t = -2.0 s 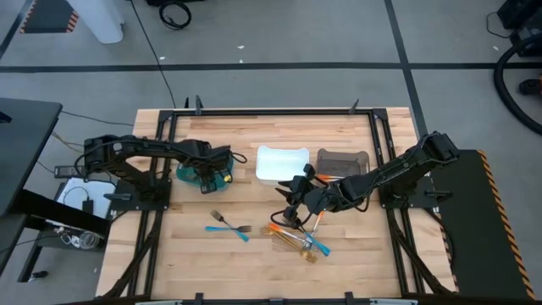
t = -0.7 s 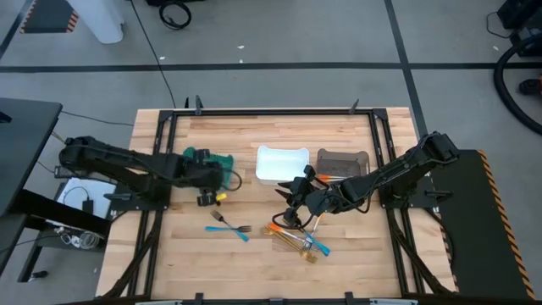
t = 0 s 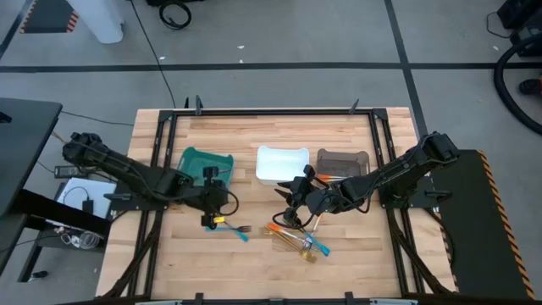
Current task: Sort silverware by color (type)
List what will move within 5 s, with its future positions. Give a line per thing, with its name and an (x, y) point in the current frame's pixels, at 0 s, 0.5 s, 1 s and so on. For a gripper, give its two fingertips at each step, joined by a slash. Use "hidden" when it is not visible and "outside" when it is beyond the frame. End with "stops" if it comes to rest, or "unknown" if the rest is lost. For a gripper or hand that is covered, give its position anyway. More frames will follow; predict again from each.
gold fork: (293, 246) (293, 246) (293, 246) (293, 246) (293, 246) (293, 246) (293, 246) (293, 246) (292, 246) (286, 243) (274, 232)
gold fork: (290, 244) (290, 244) (290, 244) (290, 244) (290, 244) (290, 244) (290, 244) (290, 244) (289, 245) (284, 245) (276, 243)
blue-handled fork: (309, 237) (309, 237) (309, 237) (309, 237) (309, 237) (309, 237) (309, 237) (309, 237) (308, 237) (303, 233) (290, 222)
blue-handled fork: (311, 237) (311, 237) (311, 237) (311, 237) (311, 237) (311, 237) (311, 237) (311, 237) (310, 237) (308, 236) (302, 229)
robot's left gripper: (229, 193)/(229, 202) (233, 204)/(232, 213) (236, 211)/(235, 220) (251, 220)/(249, 229) (262, 225)/(260, 234) (273, 229)/(270, 237) (284, 234)/(280, 242) (289, 241)/(284, 248) (287, 241)/(285, 244) (281, 243)/(280, 245) (270, 245)/(269, 247)
robot's right gripper: (275, 190)/(277, 185) (275, 190)/(277, 185) (275, 193)/(277, 188) (275, 192)/(278, 187) (281, 192)/(283, 187) (288, 184)/(290, 179) (290, 182)/(293, 177) (289, 182)/(293, 178) (289, 186)/(292, 181) stops

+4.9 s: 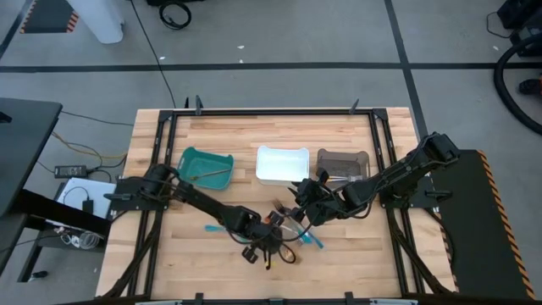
gold fork: (276, 234) (266, 227) (265, 226) (262, 224) (257, 220) (246, 214) (232, 201) (219, 178) (215, 166) stops
robot's left gripper: (272, 244)/(271, 245) (267, 242)/(266, 243) (260, 238)/(260, 240) (260, 230)/(259, 232) (251, 210)/(250, 212) (240, 199)/(239, 201) (229, 183)/(229, 185) (215, 166)/(216, 168) (205, 153)/(205, 154) (209, 162)/(209, 164) (210, 161)/(211, 163)

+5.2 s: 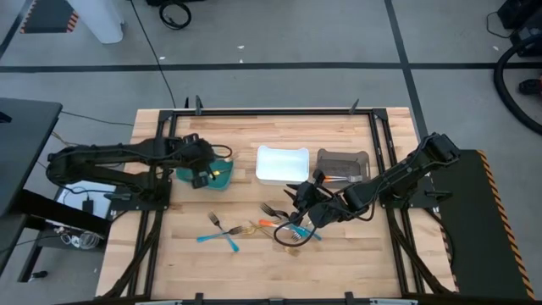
robot's left gripper: (209, 161)/(209, 163) (202, 165)/(202, 167) (205, 166)/(206, 168) (211, 166)/(211, 168) (208, 165)/(209, 166) (220, 160)/(220, 161) (214, 160)/(215, 161) (214, 160)/(214, 161) (216, 163)/(217, 165) (212, 164)/(212, 166) (210, 163)/(212, 169)

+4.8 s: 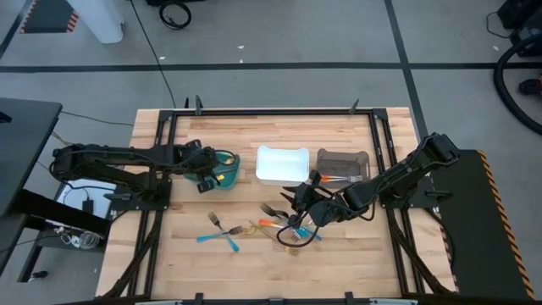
robot's left gripper: (211, 165)/(212, 168) (213, 162)/(215, 169) (222, 166)/(225, 172) (224, 166)/(225, 173) (219, 161)/(221, 167) (222, 161)/(224, 167) (224, 164)/(226, 171) (219, 158)/(221, 164) (225, 167)/(226, 174) (231, 189)/(232, 196) (245, 209)/(245, 216)
robot's right gripper: (281, 193)/(283, 188) (280, 193)/(283, 188) (280, 193)/(282, 189) (280, 194)/(282, 189) (279, 194)/(282, 189) (280, 194)/(282, 189) (279, 197)/(281, 192) (278, 197)/(280, 192) (275, 208)/(276, 203) (280, 216)/(282, 211) (296, 224)/(297, 219)

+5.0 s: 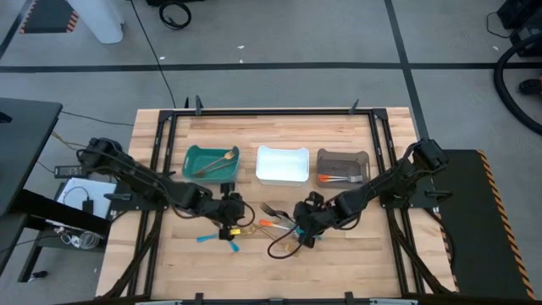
blue-handled fork: (298, 225) (298, 225) (300, 225) (304, 222) hidden hidden hidden hidden hidden hidden (338, 172)
robot's right gripper: (296, 224)/(297, 219) (296, 226)/(297, 221) (297, 224)/(297, 223) (299, 221)/(299, 221) (303, 215)/(303, 215) (323, 201)/(323, 201) (335, 196)/(335, 196) (341, 175)/(341, 175) (348, 170)/(348, 169) (343, 165)/(343, 165) (342, 165)/(342, 165)

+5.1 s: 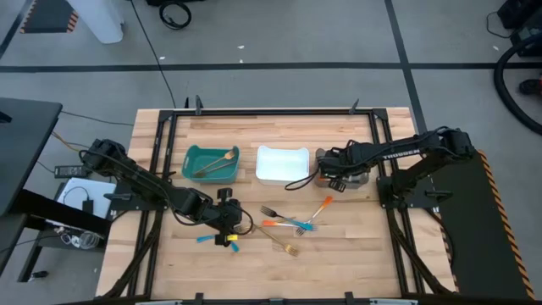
blue-handled fork: (338, 172) (337, 173) (337, 173) (337, 173) (338, 174) (338, 175) (338, 174) (338, 170) (341, 162) (319, 150) (302, 161)
robot's left gripper: (240, 215)/(240, 222) (240, 215)/(240, 222) (239, 217)/(239, 224) (239, 217)/(239, 225) (238, 217)/(238, 225) (238, 217)/(238, 225) (238, 218)/(238, 226) (242, 217)/(241, 224) (245, 208)/(245, 216) (254, 183)/(254, 190) (254, 186)/(254, 194)
robot's right gripper: (341, 166)/(342, 165) (339, 168)/(341, 164) (336, 169)/(338, 166) (335, 168)/(338, 164) (338, 169)/(340, 165) (334, 173)/(337, 169) (333, 172)/(335, 171) (333, 169)/(333, 169) (334, 159)/(335, 158) (314, 149)/(314, 148) (293, 162)/(294, 161)

